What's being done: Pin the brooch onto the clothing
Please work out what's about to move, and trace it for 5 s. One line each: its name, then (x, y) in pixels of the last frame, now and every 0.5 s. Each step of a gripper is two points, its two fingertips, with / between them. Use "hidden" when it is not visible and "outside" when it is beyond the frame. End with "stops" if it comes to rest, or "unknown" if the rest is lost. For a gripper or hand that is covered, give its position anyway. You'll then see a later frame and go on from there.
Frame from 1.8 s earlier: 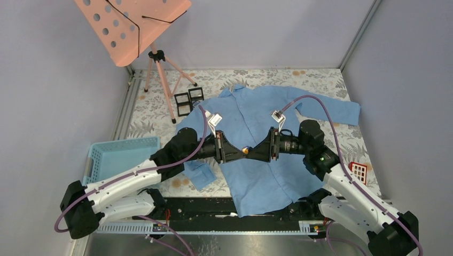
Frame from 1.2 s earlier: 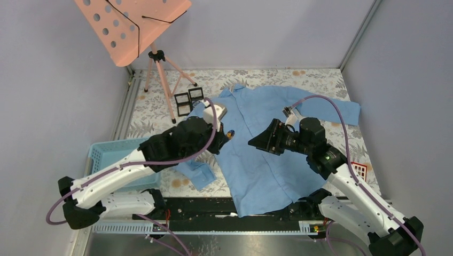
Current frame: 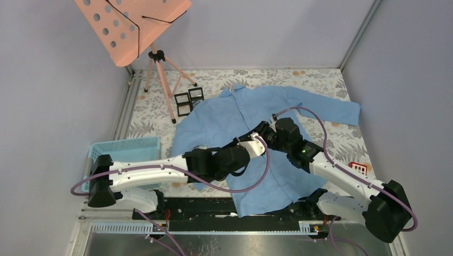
robot's left gripper: (236, 145)/(236, 146) (236, 148)/(237, 149) (235, 151)/(236, 152) (220, 143)/(220, 143) (229, 143)/(243, 152) (237, 143)/(243, 146) (240, 145)/(242, 146) (241, 145)/(241, 145) stops
robot's right gripper: (236, 139)/(238, 144) (237, 143)/(238, 145) (236, 144)/(237, 145) (245, 134)/(246, 134) (245, 133)/(245, 133) (244, 137)/(244, 137) (242, 139)/(242, 138) (242, 140)/(241, 139) (248, 142)/(250, 138) (246, 144)/(250, 139) (243, 142)/(246, 139)

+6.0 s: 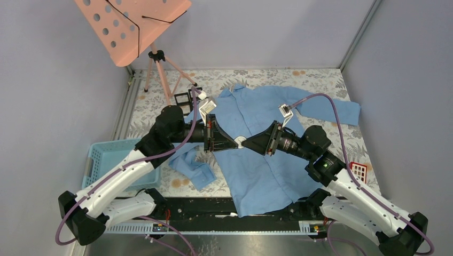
small round brooch: (241, 142) (241, 142) (241, 143) (241, 143) (241, 143) (241, 143) (241, 145) (241, 146) (233, 138) (226, 129) hidden
robot's left gripper: (238, 145)/(239, 145) (239, 145)/(239, 145) (239, 145)/(239, 146) (240, 145)/(240, 146) (240, 146)/(240, 146) (240, 146)/(240, 147) (239, 147)/(239, 148) (239, 149)/(239, 149) (238, 145)/(238, 145) (217, 128)/(218, 128) (208, 121)/(209, 121)
robot's right gripper: (242, 142)/(244, 140) (244, 141)/(246, 140) (243, 141)/(246, 140) (242, 143)/(244, 141) (241, 145)/(243, 144) (241, 145)/(242, 144) (239, 146)/(240, 145) (239, 148)/(239, 147) (242, 147)/(247, 142) (249, 145)/(260, 142) (245, 140)/(261, 138)

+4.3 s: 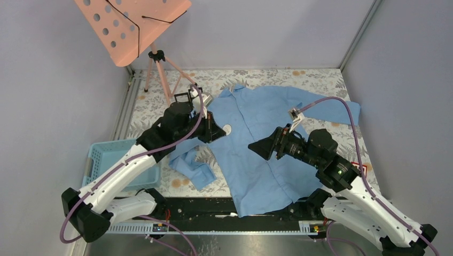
robot's left gripper: (225, 132)/(225, 132) (209, 123)/(210, 123) (202, 117)/(203, 117) (203, 120)/(204, 121) (208, 122)/(209, 122) (210, 124)/(211, 124) (211, 124)/(212, 124) (213, 125)/(214, 125) (215, 125)/(215, 125) (218, 123)/(218, 123) (212, 126)/(213, 126)
robot's right gripper: (248, 145)/(258, 141) (248, 143)/(263, 141) (233, 135)/(248, 134) (239, 131)/(255, 132) (265, 136)/(283, 138) (269, 139)/(288, 142) (269, 140)/(288, 142) (269, 140)/(288, 143) (269, 141)/(288, 144) (269, 142)/(288, 145) (252, 146)/(269, 144)

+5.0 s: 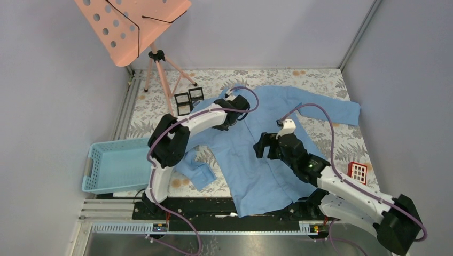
robot's left gripper: (213, 126)/(213, 126) (204, 122)/(205, 122) (204, 122)/(205, 122) (204, 122)/(204, 122) (205, 122)/(206, 122) (205, 122)/(206, 122) (206, 122)/(206, 122) (211, 124)/(212, 124) (215, 127)/(216, 127) stops
robot's right gripper: (254, 146)/(272, 144) (227, 135)/(242, 132) (218, 130)/(230, 127) (219, 129)/(229, 127) (220, 130)/(230, 128) (223, 131)/(227, 130) (224, 131)/(224, 131) (225, 128)/(225, 128) (226, 129)/(226, 129) (223, 131)/(223, 131) (221, 131)/(221, 131)

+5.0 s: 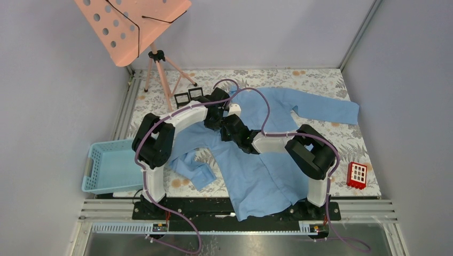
robot's left gripper: (216, 129)/(216, 129) (215, 130)/(216, 130) (216, 130)/(216, 130) (214, 127)/(215, 127) (216, 128)/(217, 128) (218, 127)/(219, 127) (218, 125)/(218, 125) (218, 120)/(219, 120) (221, 116)/(222, 116) (222, 116)/(223, 116) (221, 120)/(221, 120)
robot's right gripper: (221, 131)/(221, 131) (220, 132)/(220, 132) (219, 132)/(219, 132) (219, 135)/(219, 135) (219, 135)/(219, 135) (219, 136)/(219, 136) (221, 134)/(235, 132) (243, 127)/(261, 127) (233, 132)/(248, 130) (226, 133)/(238, 130) (229, 132)/(229, 132)

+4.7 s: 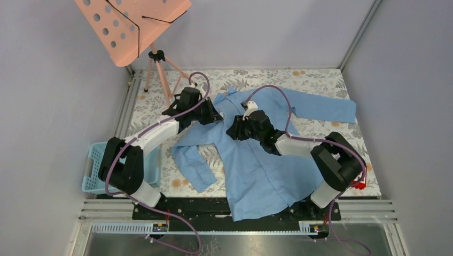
small round brooch: (222, 115) (220, 117) (219, 117) (219, 116) (219, 115) (219, 118) (222, 119) (228, 125) (230, 130) (233, 136) (234, 138)
blue shirt: (260, 143) (259, 143) (259, 144) (259, 144) (259, 144) (259, 145) (260, 148) (261, 151) (262, 152) stops
robot's left gripper: (222, 119)/(222, 118) (221, 120)/(221, 120) (220, 121)/(220, 121) (219, 119)/(220, 119) (220, 120)/(220, 119) (219, 122)/(219, 122) (222, 122)/(223, 122) (227, 128)/(228, 128) (229, 134)/(229, 134) (232, 140)/(232, 140) (232, 142)/(232, 142)
robot's right gripper: (227, 132)/(232, 130) (228, 133)/(228, 133) (226, 135)/(226, 135) (224, 135)/(224, 135) (226, 137)/(227, 137) (236, 136)/(250, 132) (240, 142)/(254, 137) (240, 136)/(253, 130) (237, 138)/(247, 129) (234, 138)/(240, 132) (234, 142)/(239, 134)

